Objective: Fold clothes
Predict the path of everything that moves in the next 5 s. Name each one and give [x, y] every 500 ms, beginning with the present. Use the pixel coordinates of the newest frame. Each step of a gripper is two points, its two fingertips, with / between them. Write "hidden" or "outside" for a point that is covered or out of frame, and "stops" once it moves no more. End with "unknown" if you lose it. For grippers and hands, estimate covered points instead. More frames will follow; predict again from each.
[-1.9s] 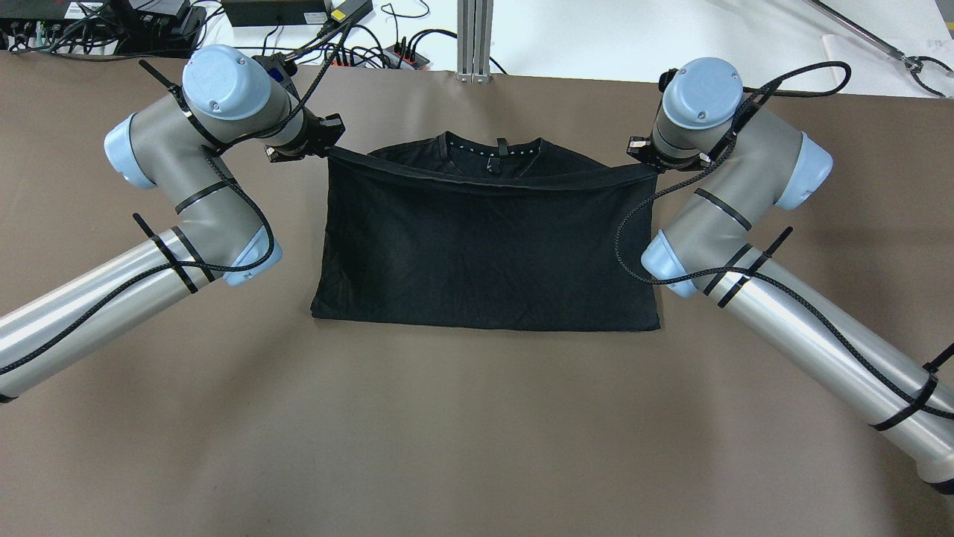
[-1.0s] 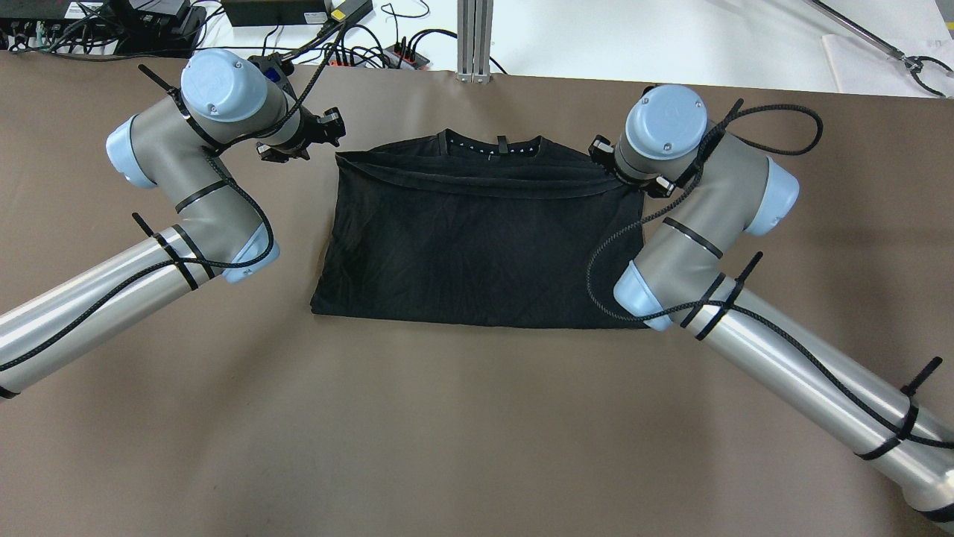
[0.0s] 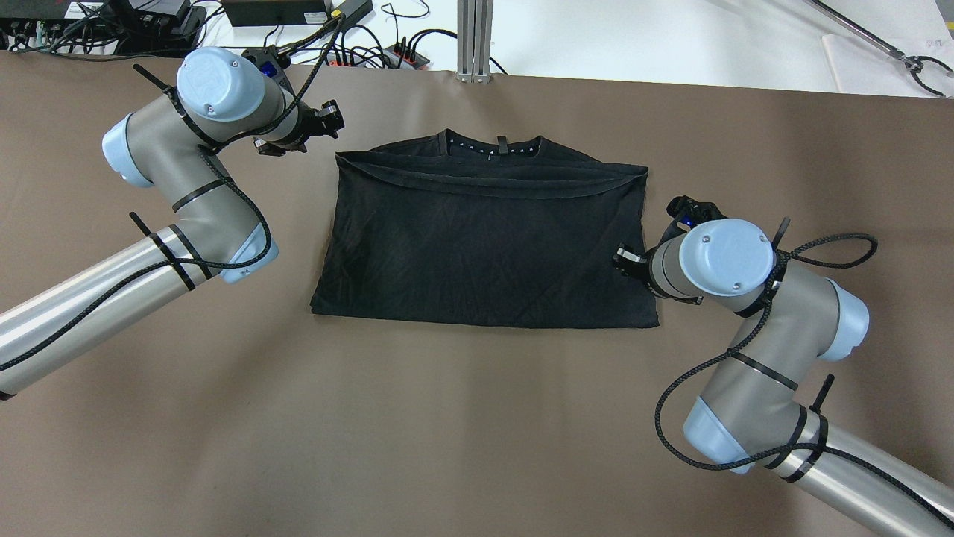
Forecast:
black t-shirt: [486, 239] [486, 239] [490, 244] [494, 248] [498, 253] [506, 307] [514, 362] [519, 389] stops
robot's left gripper: [305, 145]/[333, 132] [304, 143]/[333, 130] [306, 142]/[335, 128] [309, 143]/[338, 129] [314, 144]/[344, 129] [358, 96]/[392, 75] [362, 65]/[400, 40] [354, 67]/[394, 39] [346, 76]/[389, 46] [355, 37]/[403, 3] outside
robot's right gripper: [640, 282]/[667, 297] [641, 306]/[668, 322] [642, 315]/[664, 329] [655, 333]/[656, 333] [629, 409]/[630, 410] [601, 512]/[603, 513] outside outside [596, 414]/[648, 441] [625, 366]/[677, 388] [639, 349]/[691, 371]

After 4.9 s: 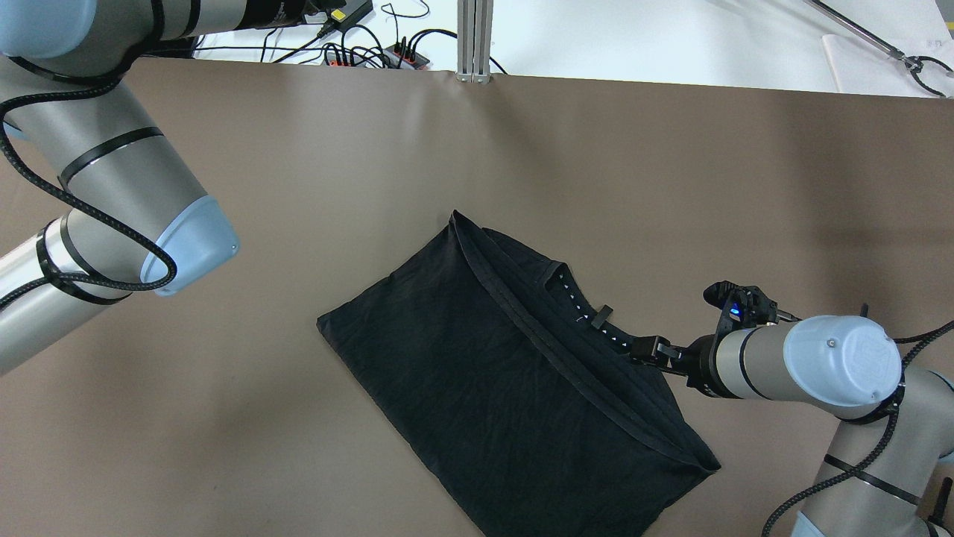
robot's left gripper: outside outside outside [322, 30]/outside [315, 101]/[360, 68] [319, 117]/[364, 85] [311, 216]/[355, 195] [309, 299]/[347, 284] [319, 325]/[352, 311] [320, 330]/[349, 317] [327, 328]/[340, 323]
robot's right gripper: [638, 353]/[689, 374] [643, 345]/[694, 367] [650, 347]/[702, 368] [658, 348]/[711, 367] [663, 403]/[718, 395] [638, 437]/[684, 417] [632, 426]/[680, 405] [636, 408]/[687, 389] stops

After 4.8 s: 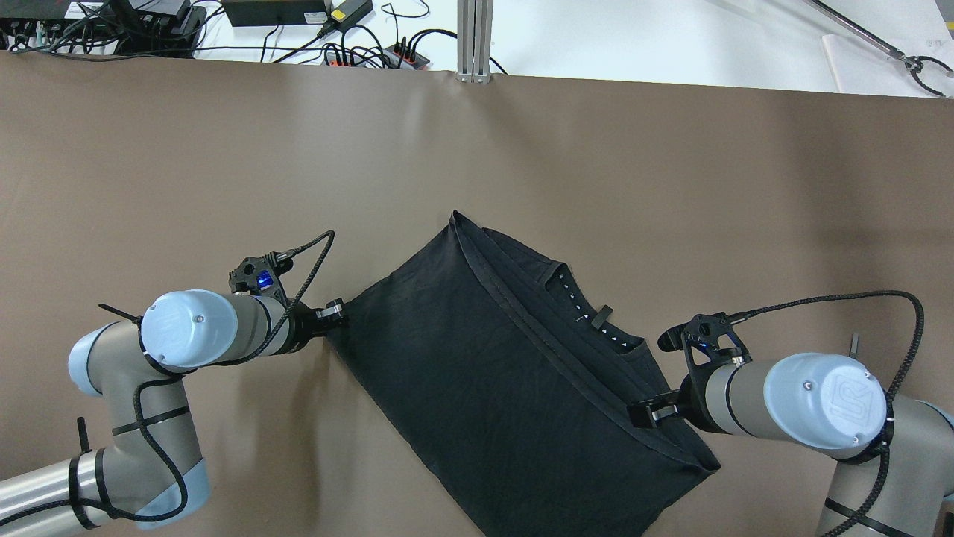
black t-shirt: [519, 389] [506, 371] [492, 352] [476, 298] [470, 292] [470, 292] [470, 292] [470, 292] [473, 298] [484, 312] [494, 326]
robot's left gripper: [323, 329]/[346, 319] [328, 319]/[328, 319] [331, 254]/[332, 254] [413, 125]/[414, 124] [431, 100]/[443, 95] [393, 111]/[438, 92] [369, 115]/[414, 98] [363, 117]/[408, 101] stops
robot's right gripper: [638, 405]/[690, 388] [635, 403]/[688, 388] [634, 403]/[687, 389] [635, 402]/[689, 389] [625, 399]/[679, 387] [543, 390]/[596, 384] [507, 385]/[545, 376] [510, 405]/[543, 393] [517, 416]/[536, 409] [553, 406]/[553, 406] [585, 458]/[585, 458]

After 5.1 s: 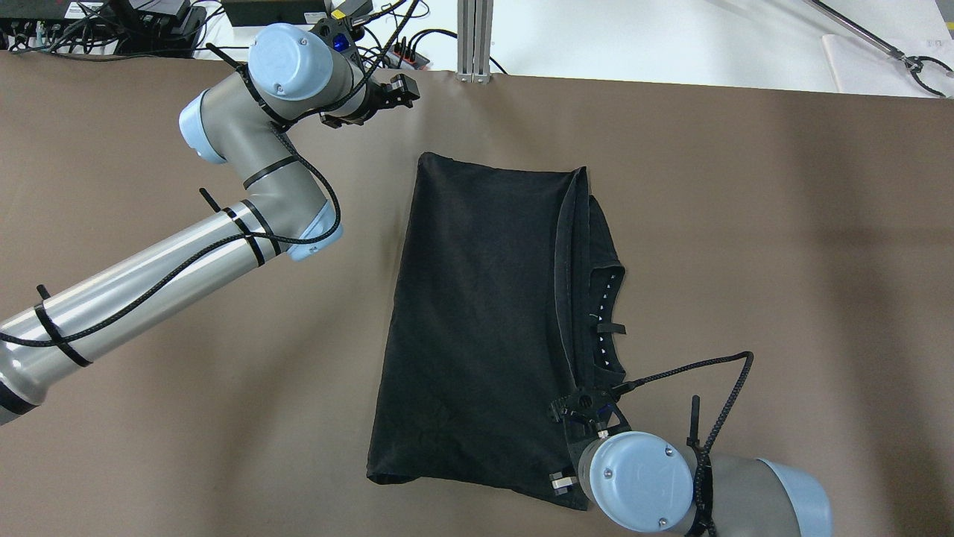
robot's right gripper: [588, 465]/[590, 464] [588, 479]/[619, 471] [562, 429]/[617, 415] [568, 405]/[620, 390] [573, 400]/[625, 384] [611, 396]/[661, 375] [587, 367]/[638, 349] [555, 352]/[605, 339] [564, 360]/[614, 346] [613, 367]/[663, 348] [590, 343]/[640, 325]

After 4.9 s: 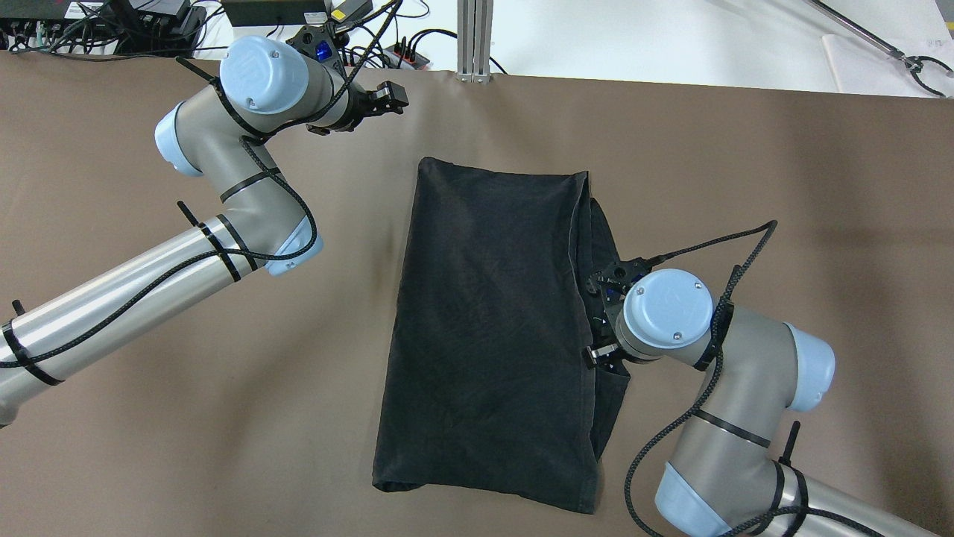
robot's left gripper: [353, 125]/[398, 109] [353, 126]/[398, 109] [353, 125]/[399, 109] [353, 124]/[399, 108] [352, 124]/[397, 108] [349, 125]/[394, 109] [335, 132]/[380, 116] [333, 136]/[379, 120] [338, 141]/[384, 126] [339, 169]/[383, 150] [324, 309]/[362, 278]
robot's right gripper: [603, 354]/[654, 335] [569, 303]/[617, 288] [599, 265]/[645, 250] [584, 269]/[634, 262] [564, 320]/[615, 337] [549, 385]/[588, 425] [556, 443]/[586, 481] [564, 458]/[593, 493] [571, 469]/[578, 478] [571, 467]/[574, 471] [585, 471]/[588, 474]

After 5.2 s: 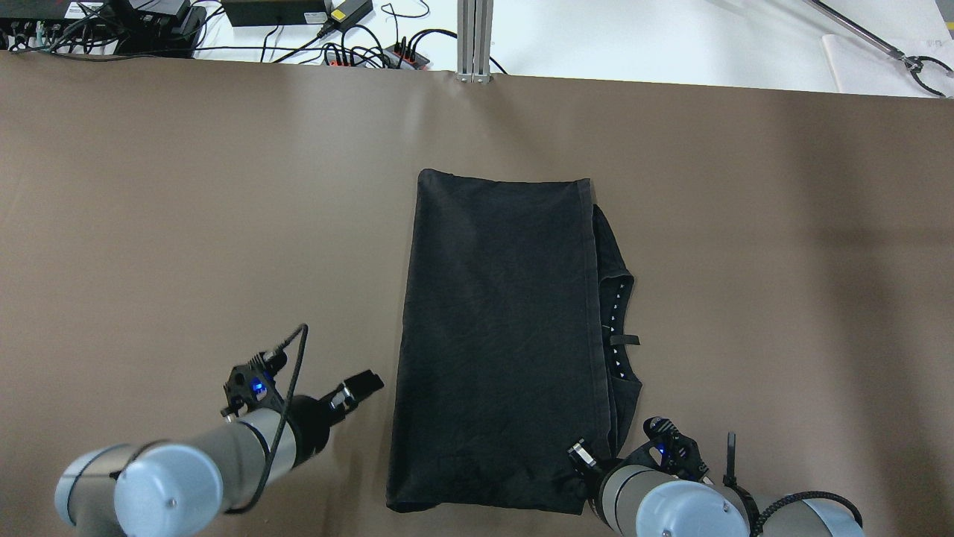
black t-shirt: [508, 348] [508, 348] [508, 348] [510, 338] [516, 312] [522, 286] [522, 267] [517, 256] [512, 245] stops
robot's left gripper: [338, 386]/[374, 356] [369, 494]/[399, 470] [389, 503]/[413, 483] [402, 490]/[404, 488] [404, 465]/[405, 464] [410, 311]/[411, 309] [427, 218]/[428, 216] [420, 162]/[422, 159] [398, 154]/[421, 130] [359, 125]/[402, 102] [241, 99]/[291, 98]
robot's right gripper: [587, 471]/[590, 475] [587, 473]/[590, 476] [588, 473]/[590, 476] [587, 471]/[590, 475] [598, 435]/[601, 439] [609, 290]/[611, 294] [592, 226]/[594, 229] [587, 168]/[598, 184] [575, 145]/[608, 180] [610, 153]/[653, 173] [747, 139]/[800, 136]

